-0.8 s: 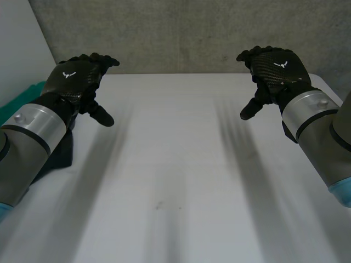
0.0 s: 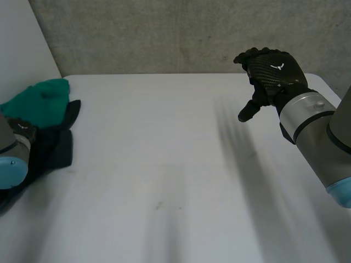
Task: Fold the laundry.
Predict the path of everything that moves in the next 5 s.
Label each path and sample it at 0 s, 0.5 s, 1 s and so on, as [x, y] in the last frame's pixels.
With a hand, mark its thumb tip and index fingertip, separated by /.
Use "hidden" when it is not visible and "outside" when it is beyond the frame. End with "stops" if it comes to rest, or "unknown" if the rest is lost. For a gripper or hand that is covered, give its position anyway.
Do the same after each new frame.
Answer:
dark navy shorts: [36, 152] [44, 122] [169, 161] [170, 162] [170, 162] [170, 162] [170, 162] [202, 152] [234, 142] [247, 138] [247, 138]
green cloth: [36, 107] hidden [73, 124] [73, 124] [65, 117] [44, 110] [38, 115] stops
left robot hand: [36, 151]/[38, 130] [44, 74]/[49, 58] [166, 133]/[185, 73] [76, 119]/[85, 73] [62, 126]/[66, 96] [23, 112]/[23, 100] [58, 123]/[64, 78] [70, 141]/[77, 93] [83, 159]/[91, 108] [114, 156]/[128, 108] [142, 149]/[160, 105]
right robot hand: [241, 119]/[235, 61] [245, 109]/[241, 49] [256, 100]/[253, 39] [222, 156]/[202, 112] [217, 180]/[193, 134] [214, 195]/[185, 147] [215, 171]/[188, 114] [267, 136]/[245, 86] [319, 101]/[303, 58] [301, 147]/[288, 104] [264, 199]/[254, 162]

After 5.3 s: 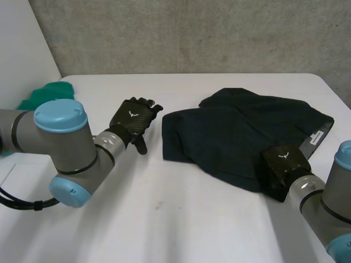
dark navy shorts: [247, 138] [247, 138] [247, 138] [247, 138] [247, 138] [247, 137] [245, 134] [247, 134] [236, 143] [200, 165] [178, 178]
left robot hand: [143, 152]/[161, 108] [149, 156]/[167, 111] [150, 157]/[168, 112] [150, 158]/[168, 112] [149, 158]/[168, 113] [149, 159]/[167, 113] [154, 155]/[172, 110] [163, 152]/[177, 119] [158, 151]/[169, 130] [133, 151]/[142, 133] [118, 151]/[125, 134]
right robot hand: [267, 187]/[259, 163] [273, 192]/[261, 155] [268, 198]/[259, 166] [271, 195]/[263, 167] [274, 197]/[265, 169] [276, 190]/[268, 168] [286, 167]/[274, 147] [298, 141]/[282, 121] [293, 135]/[280, 115] [272, 156]/[260, 134] [259, 168]/[248, 145]

